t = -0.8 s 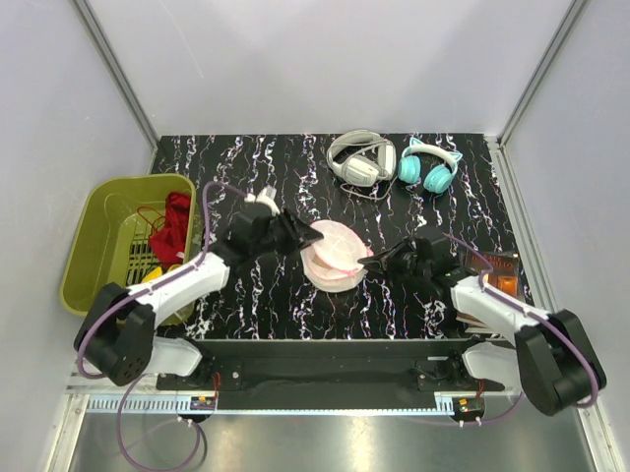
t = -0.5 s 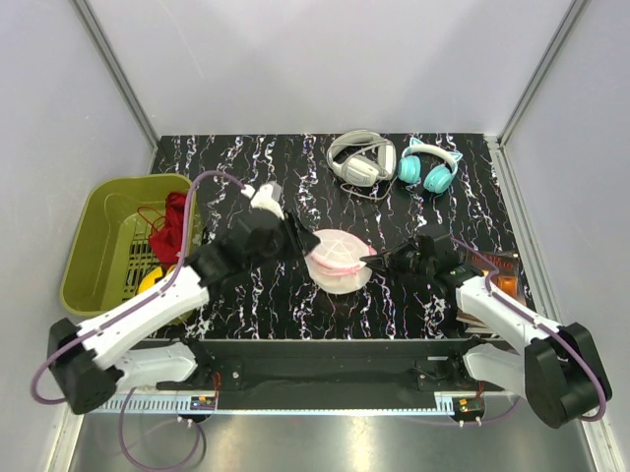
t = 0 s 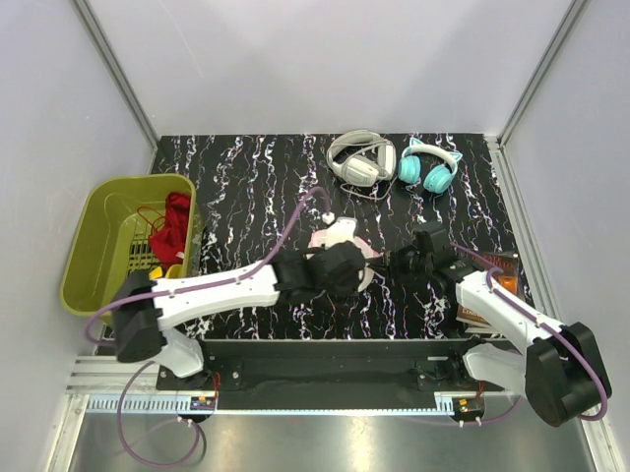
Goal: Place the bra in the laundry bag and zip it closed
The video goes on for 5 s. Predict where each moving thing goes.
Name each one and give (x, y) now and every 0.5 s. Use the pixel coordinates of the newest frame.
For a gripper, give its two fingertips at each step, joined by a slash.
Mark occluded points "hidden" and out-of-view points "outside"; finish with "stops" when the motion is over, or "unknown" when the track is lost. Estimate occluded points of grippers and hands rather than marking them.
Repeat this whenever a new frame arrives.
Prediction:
robot's left gripper: (344, 278)/(357, 280) (354, 273)/(366, 275) (348, 268)/(357, 269) (345, 262)/(345, 262) (319, 265)/(319, 265) (330, 281)/(330, 281) (346, 280)/(346, 280) (356, 277)/(356, 277) (337, 272)/(337, 272) (315, 275)/(315, 275) (344, 265)/(344, 265)
robot's right gripper: (366, 263)/(366, 263) (367, 261)/(367, 261) (366, 264)/(366, 264) (366, 264)/(366, 264) (368, 270)/(368, 270) (368, 264)/(368, 264) (351, 229)/(371, 243) (351, 253)/(363, 265) (358, 255)/(358, 255) (344, 231)/(345, 231) (353, 247)/(369, 261)

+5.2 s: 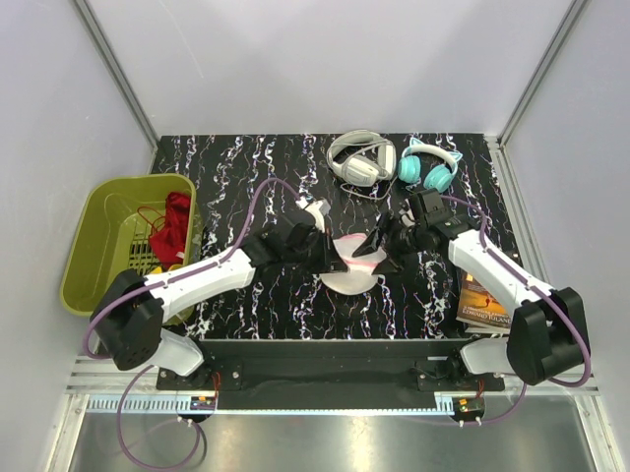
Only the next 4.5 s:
white mesh laundry bag with pink zipper: (351, 264) (344, 262) (336, 261) (335, 263) (334, 265) (333, 266) (332, 268) (337, 268) (342, 267) (342, 265)
robot's left gripper: (347, 268)/(347, 268) (323, 260)/(323, 260) (323, 263)/(323, 263) (343, 269)/(343, 269) (353, 270)/(353, 270) (314, 265)/(314, 265) (340, 254)/(340, 254) (350, 263)/(350, 263) (312, 268)/(312, 268) (313, 275)/(335, 277)
robot's right gripper: (355, 255)/(371, 270) (361, 248)/(361, 248) (340, 222)/(359, 236) (367, 248)/(391, 269) (353, 251)/(354, 252) (356, 238)/(356, 238) (359, 232)/(380, 248) (351, 244)/(359, 254) (361, 245)/(361, 245) (356, 260)/(382, 273)

